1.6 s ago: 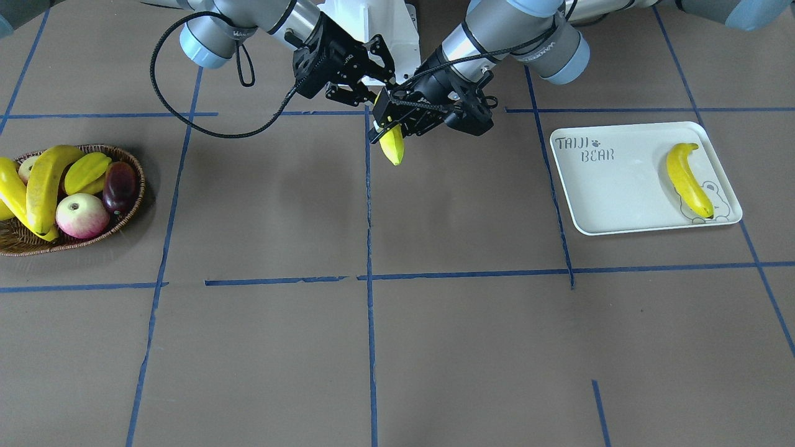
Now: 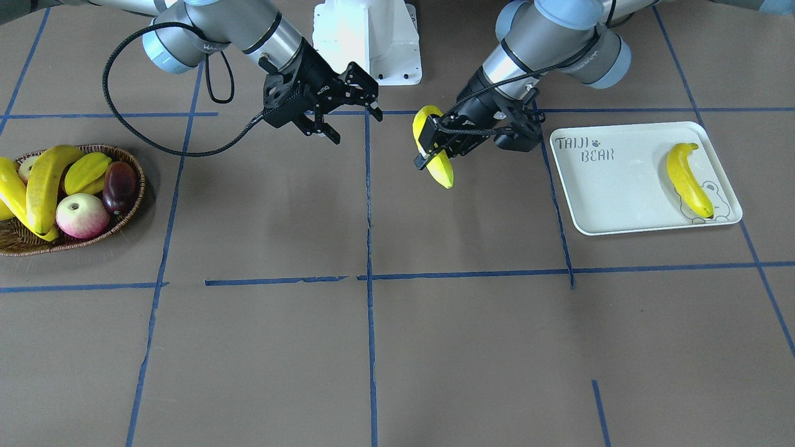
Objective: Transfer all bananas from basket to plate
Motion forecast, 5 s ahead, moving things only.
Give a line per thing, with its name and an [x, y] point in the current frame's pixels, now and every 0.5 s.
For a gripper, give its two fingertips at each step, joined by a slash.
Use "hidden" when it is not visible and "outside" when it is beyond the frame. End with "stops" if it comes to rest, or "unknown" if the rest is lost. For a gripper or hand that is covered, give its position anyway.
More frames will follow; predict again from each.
bright yellow banana: [430, 148] [493, 154] [557, 160] [612, 165] [632, 166] [651, 167] [662, 172] [667, 178] [670, 183] stops
robot's left gripper: [452, 176]/[438, 177] [527, 194]/[514, 198] [600, 191]/[587, 197] [639, 178]/[626, 185] [659, 179]/[647, 186] [665, 187]/[653, 194] [675, 191]/[663, 199] [678, 197]/[666, 205] [688, 196]/[670, 207] [706, 188]/[678, 202] [731, 178]/[694, 185]
robot's right gripper: [371, 132]/[331, 150] [331, 168]/[286, 178] [274, 191]/[224, 200] [220, 204]/[165, 216] [205, 207]/[148, 220] [203, 207]/[146, 221] [202, 206]/[144, 220] [201, 205]/[144, 219] [199, 205]/[142, 219] [192, 208]/[133, 221] [130, 211]/[64, 229]

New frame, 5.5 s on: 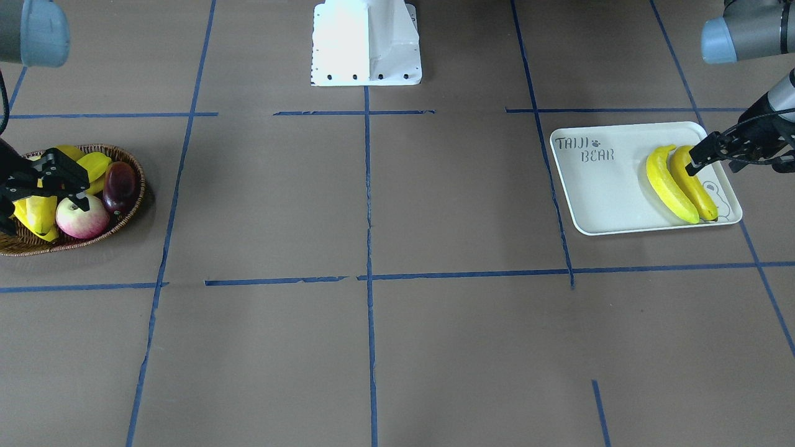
large dark yellow banana: [45, 186] [45, 186] [45, 186] [45, 186] [45, 186] [45, 186] [45, 186] [45, 186] [47, 186] [55, 186] [64, 185]
robot's right gripper: [62, 202]/outside [43, 199]/outside [52, 190]/outside [61, 183]/[7, 186] [68, 179]/[18, 182] [68, 178]/[25, 181] [66, 178]/[29, 180] [65, 178]/[33, 180] [61, 178]/[38, 180] [60, 159]/[36, 161] [72, 160]/[47, 163]

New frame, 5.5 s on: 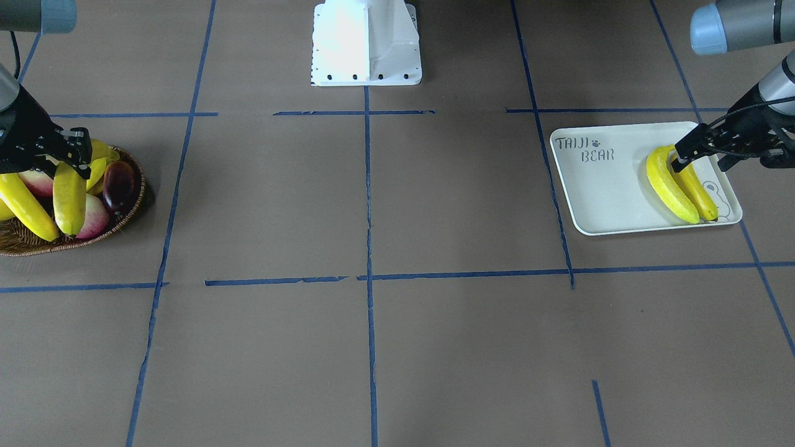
large dark yellow banana: [72, 185] [95, 193] [129, 196] [173, 202] [215, 205] [251, 204] [288, 203] [319, 198] [346, 189] [365, 181] [375, 175]
robot's left gripper: [717, 169]/[674, 169] [714, 171]/[671, 170] [709, 171]/[666, 169] [695, 175]/[651, 171] [671, 179]/[627, 167] [646, 175]/[604, 163] [592, 168]/[554, 153] [541, 157]/[504, 136] [492, 146]/[457, 112] [463, 147]/[437, 103] [435, 144]/[411, 96]
robot's right gripper: [97, 180]/[73, 183] [113, 184]/[89, 186] [149, 190]/[127, 192] [198, 200]/[179, 202] [237, 197]/[219, 200] [271, 197]/[254, 200] [310, 197]/[295, 201] [342, 186]/[326, 190] [363, 182]/[347, 186] [379, 173]/[363, 178] [387, 168]/[370, 173]

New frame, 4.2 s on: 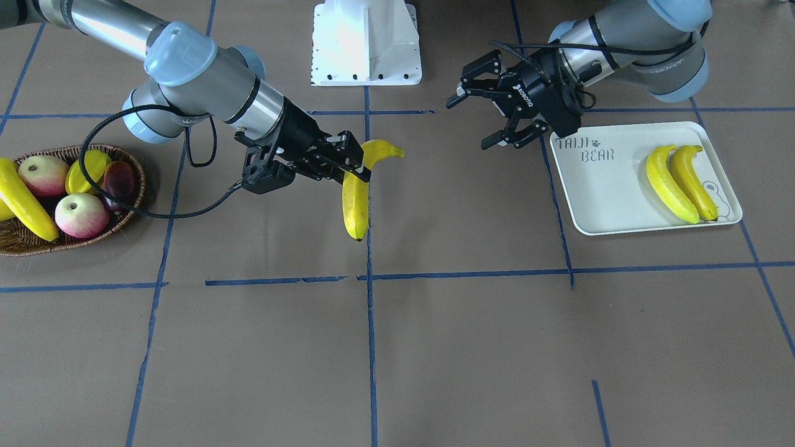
large dark yellow banana: [359, 185] [369, 178] [378, 172] [385, 166] [391, 160] [393, 159] [393, 158] [394, 158] [401, 164] [408, 171] [447, 186]
robot's left gripper: [479, 145]/[447, 106] [448, 146]/[424, 100] [430, 142]/[407, 95] [416, 143]/[393, 97] [411, 144]/[388, 99] [406, 143]/[387, 107] [402, 140]/[388, 112] [401, 137]/[389, 115] [402, 137]/[391, 118] [409, 146]/[397, 128] [442, 166]/[428, 151]
robot's right gripper: [370, 179]/[354, 183] [384, 170]/[367, 175] [390, 165]/[373, 170] [398, 156]/[382, 162] [402, 154]/[385, 159] [403, 152]/[386, 158] [403, 151]/[387, 157] [403, 151]/[387, 157] [408, 148]/[383, 157] [404, 155]/[366, 168] [379, 185]/[337, 192]

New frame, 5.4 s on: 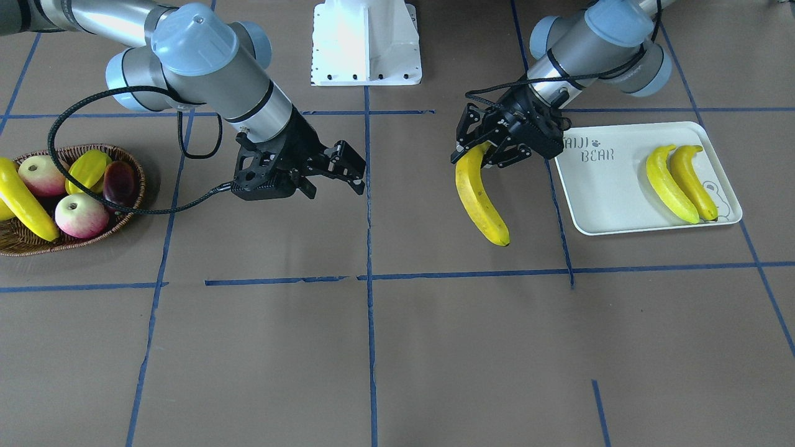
large dark yellow banana: [476, 196] [527, 190] [579, 183] [631, 177] [640, 182] [644, 189] [648, 195] [644, 192] [640, 189] stops
robot's left gripper: [471, 171]/[455, 161] [519, 156]/[500, 151] [602, 148]/[581, 144] [625, 153]/[607, 148] [636, 167]/[619, 163] [638, 175]/[622, 170] [637, 174]/[621, 169] [636, 169]/[620, 164] [630, 167]/[614, 161] [633, 167]/[612, 159] [643, 163]/[613, 151]
robot's right gripper: [359, 192]/[315, 196] [325, 201]/[276, 201] [273, 190]/[219, 193] [259, 190]/[204, 194] [265, 186]/[211, 192] [266, 186]/[213, 191] [267, 185]/[213, 191] [267, 185]/[214, 190] [269, 184]/[216, 189] [269, 184]/[216, 190] [264, 187]/[210, 192]

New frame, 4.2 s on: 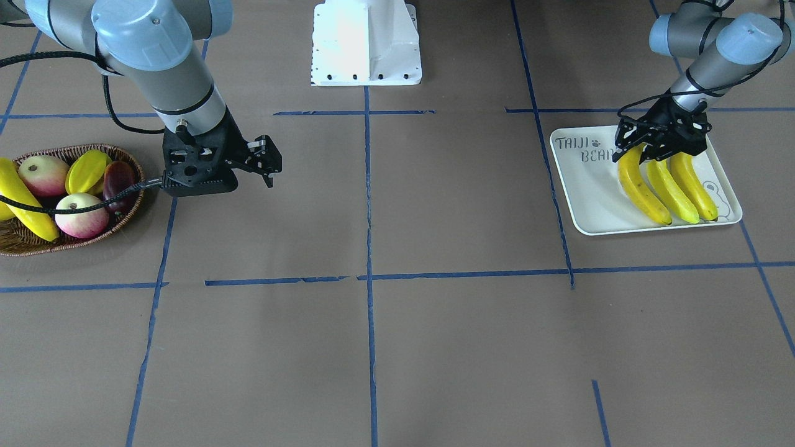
robot's left gripper: [630, 167]/[613, 160] [636, 166]/[609, 155] [652, 165]/[619, 153] [646, 164]/[606, 153] stops
robot's right gripper: [269, 184]/[216, 189] [269, 184]/[216, 190] [247, 190]/[191, 196] [159, 196]/[99, 208] [63, 184]/[2, 203] [35, 173]/outside [41, 194]/outside [58, 205]/[16, 231] [52, 205]/[11, 229] [49, 204]/[9, 227] [48, 206]/[20, 222]

